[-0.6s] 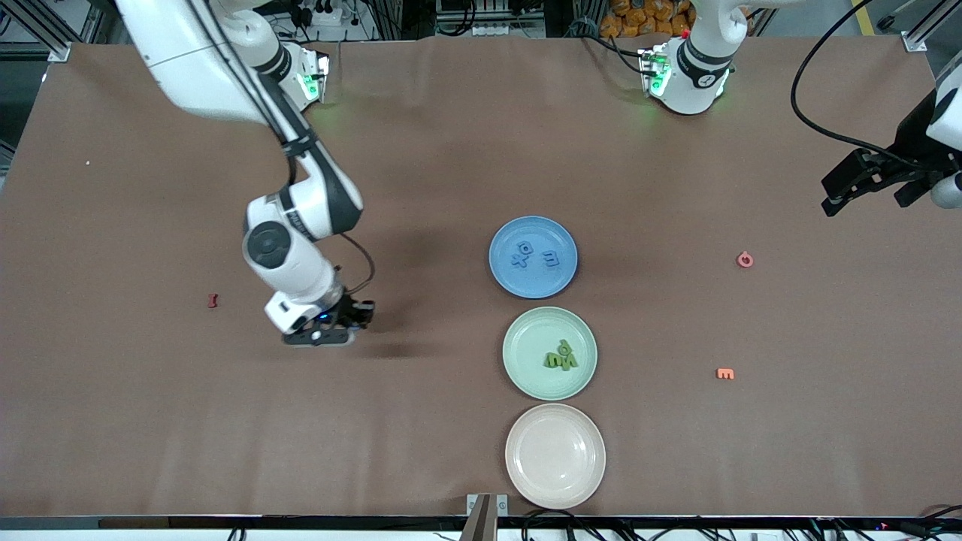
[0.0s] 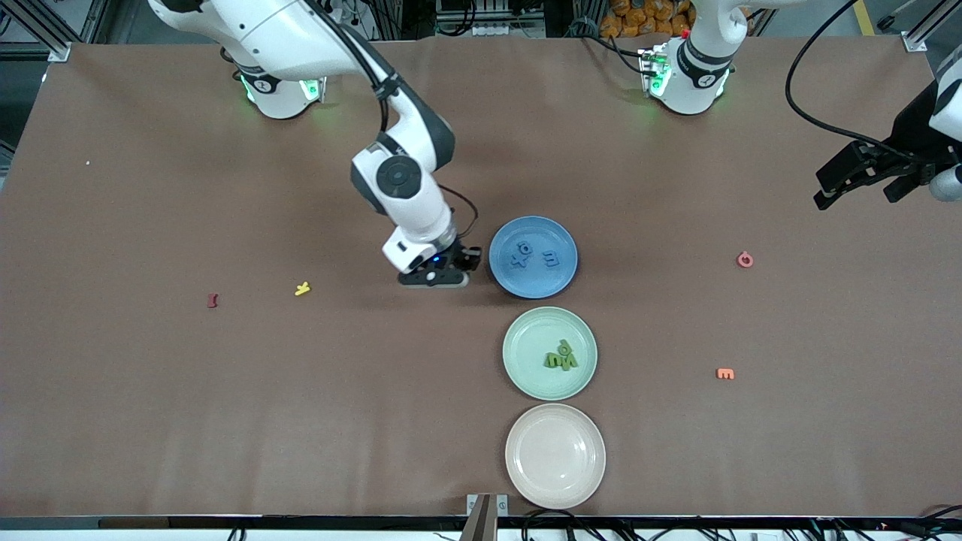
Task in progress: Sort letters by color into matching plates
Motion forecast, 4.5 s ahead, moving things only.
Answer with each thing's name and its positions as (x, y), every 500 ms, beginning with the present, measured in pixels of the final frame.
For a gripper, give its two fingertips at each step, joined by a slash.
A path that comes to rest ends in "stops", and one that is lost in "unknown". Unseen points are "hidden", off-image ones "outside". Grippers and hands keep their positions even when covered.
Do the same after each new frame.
robot's left gripper: (821, 206)/(885, 198) (807, 194)/(871, 190) (800, 194)/(863, 191) (799, 194)/(862, 191) (800, 193)/(863, 190) (812, 197)/(876, 193) stops
robot's right gripper: (448, 276)/(463, 275) (502, 262)/(517, 260) (517, 258)/(540, 254) (476, 278)/(516, 270) (349, 343)/(392, 336) (227, 375)/(273, 370) (129, 343)/(183, 339) (67, 250)/(128, 246) (31, 206)/(98, 203) (61, 233)/(122, 233)

